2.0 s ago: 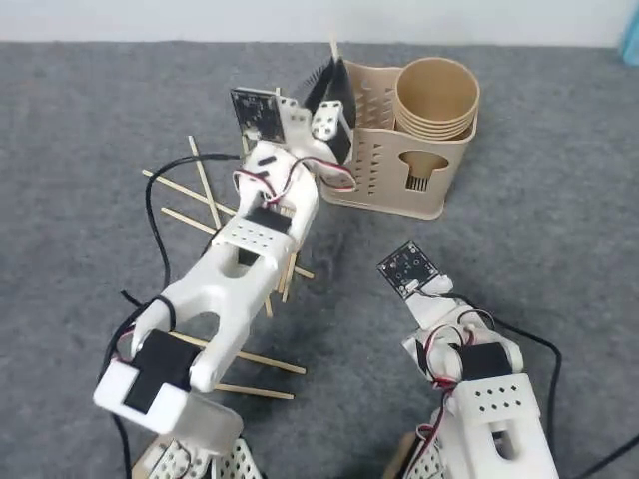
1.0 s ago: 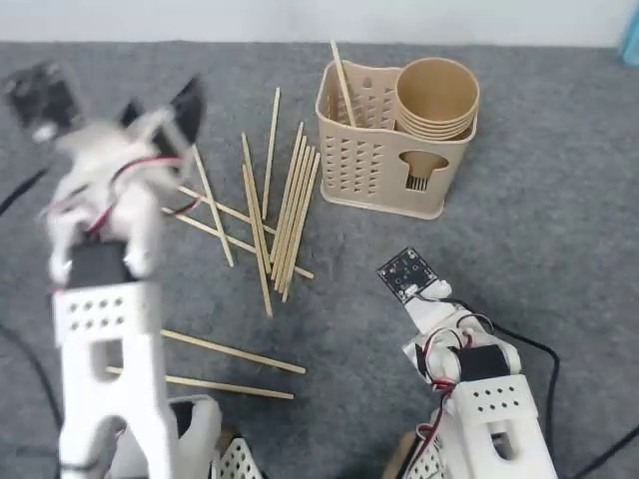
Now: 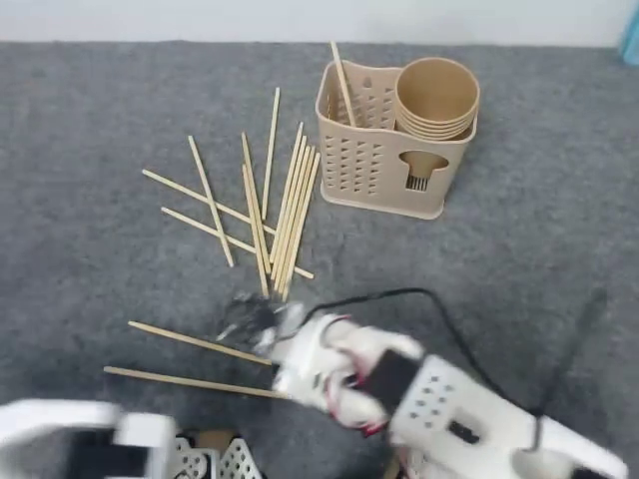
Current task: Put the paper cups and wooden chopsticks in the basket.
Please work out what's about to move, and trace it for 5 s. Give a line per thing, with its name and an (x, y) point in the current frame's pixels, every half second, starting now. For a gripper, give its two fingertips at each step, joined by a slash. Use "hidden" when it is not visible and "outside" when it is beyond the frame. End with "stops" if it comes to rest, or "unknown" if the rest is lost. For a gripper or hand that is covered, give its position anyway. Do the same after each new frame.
wooden chopstick: (217, 347) (217, 347) (217, 347) (215, 348) (213, 349) (218, 332) (232, 292) (249, 242) (326, 217) (345, 112) hidden
left gripper: outside outside outside outside outside outside outside outside outside (43, 278)/(86, 232) (73, 270)/(120, 230)
right gripper: (284, 366)/(291, 351) (219, 380)/(224, 358) (183, 355)/(190, 335) (161, 337)/(167, 324) (156, 330)/(159, 325) (153, 306)/(157, 300) (160, 253)/(164, 247) (181, 200)/(190, 188) (269, 177)/(280, 166) (289, 49)/(302, 40) (312, 0)/(323, 0)

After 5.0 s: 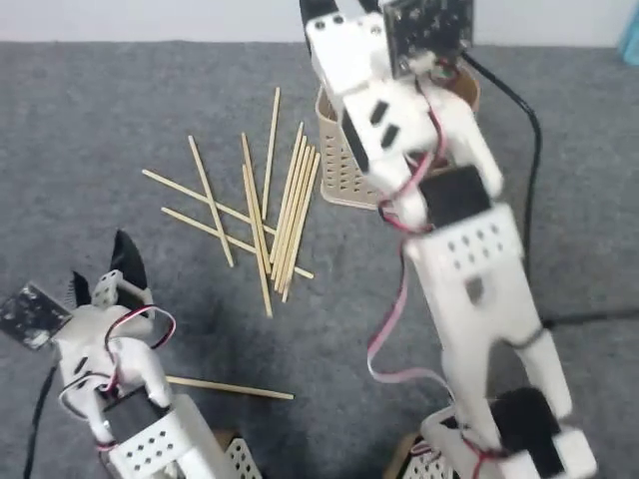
wooden chopstick: hidden hidden hidden hidden (349, 65) (351, 120) (345, 115) (332, 114) (334, 108) stops
left gripper: (73, 270)/(120, 230) (73, 270)/(120, 230) (73, 270)/(120, 230) (73, 270)/(120, 230) (73, 270)/(120, 230) (73, 270)/(120, 230) (73, 270)/(120, 230) (55, 288)/(97, 241) outside outside outside
right gripper: (312, 0)/(323, 0) (319, 0)/(330, 0) (326, 0)/(337, 0) (329, 0)/(339, 0) (332, 0)/(341, 0) (332, 73)/(342, 71) (318, 68)/(350, 58) (298, 95)/(338, 78) (204, 324)/(232, 289) (199, 330)/(225, 295) (195, 336)/(218, 301)

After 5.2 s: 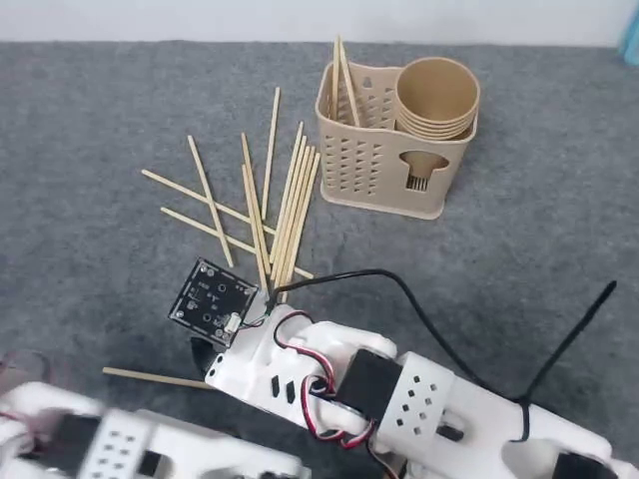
wooden chopstick: (199, 383) (199, 383) (199, 383) (199, 382) (202, 376) hidden (232, 251) (287, 166) (347, 61) (349, 17) (350, 27)
left gripper: outside outside outside outside outside outside outside (69, 200)/(99, 184) (157, 219)/(188, 205) (176, 226)/(206, 211) (180, 228)/(210, 213)
right gripper: (193, 338)/(216, 303) (164, 357)/(187, 325) (164, 368)/(182, 341) (188, 382)/(197, 362) (193, 377)/(195, 371) (209, 343)/(213, 336) (239, 270)/(248, 260) (287, 188)/(297, 180) (339, 77)/(352, 73) (343, 20)/(354, 17) (344, 30)/(355, 28)

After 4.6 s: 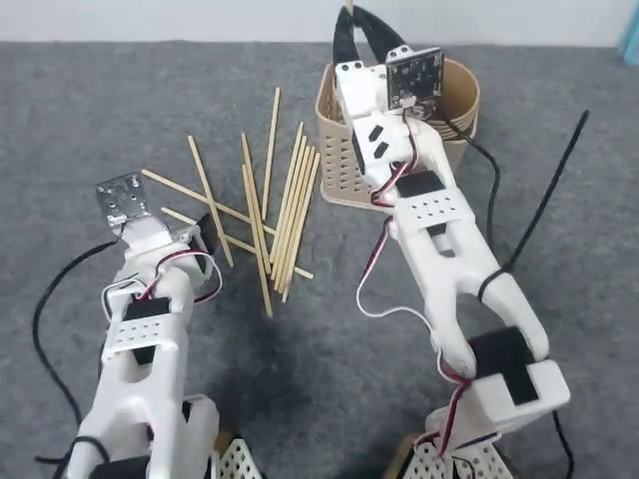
wooden chopstick: (349, 8) (350, 32) (354, 73) (357, 112) stops
wooden chopstick: (213, 204) (213, 204) (213, 204) (213, 204) (213, 204) (213, 204) (213, 204) (213, 204) (211, 204) (201, 207) (163, 204)
left gripper: (180, 228)/(210, 213) (180, 228)/(210, 213) (180, 228)/(210, 213) (180, 228)/(210, 213) (173, 224)/(203, 209) (143, 206)/(173, 188) (132, 186)/(162, 167) (127, 176)/(155, 157) (133, 181)/(150, 169) (133, 177)/(138, 172) (99, 159)/(105, 155)
right gripper: (343, 8)/(354, 6) (344, 36)/(355, 34) (355, 45)/(371, 40) (373, 77)/(396, 71) (406, 199)/(427, 197) (401, 293)/(411, 283) (399, 302)/(409, 293) (398, 307)/(407, 298) stops

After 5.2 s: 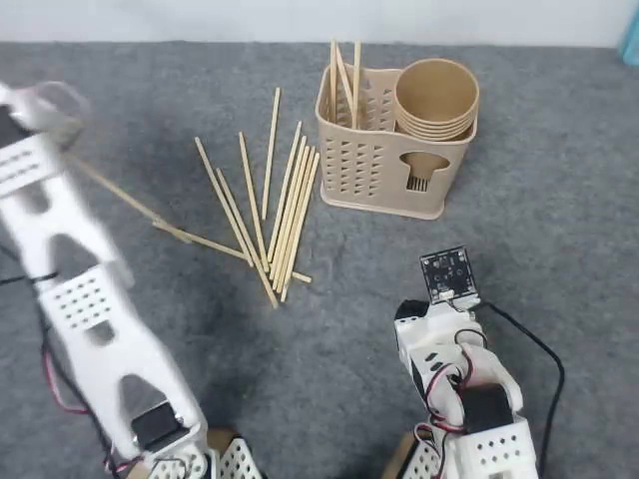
wooden chopstick: (118, 192) (65, 179) (116, 180) (158, 88) (258, 40) (337, 24) (333, 99) (331, 131) (330, 133) stops
left gripper: (50, 146)/(56, 141) (0, 138)/(0, 133) (53, 130)/(59, 125) (118, 35)/(130, 33) (218, 0)/(230, 0) (308, 0)/(316, 0) (325, 24)/(349, 27) (302, 54)/(330, 55) (251, 87)/(278, 83) (200, 120)/(226, 111) (186, 141)/(206, 132)

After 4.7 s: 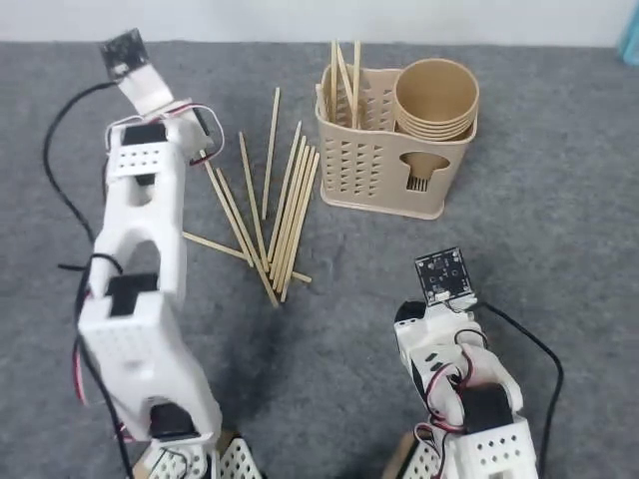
wooden chopstick: (224, 202) (224, 202) (222, 206) (223, 194) (221, 168) (203, 172) (207, 145) (244, 72) (275, 61) (304, 64) (334, 67)
left gripper: (180, 134)/(206, 122) (190, 146)/(206, 139) (196, 153)/(204, 149) (200, 126)/(206, 124) (198, 78)/(206, 76) (171, 59)/(180, 58) (155, 37)/(168, 37) (174, 6)/(188, 6) (213, 0)/(226, 0) (257, 0)/(268, 0) (302, 0)/(311, 0)

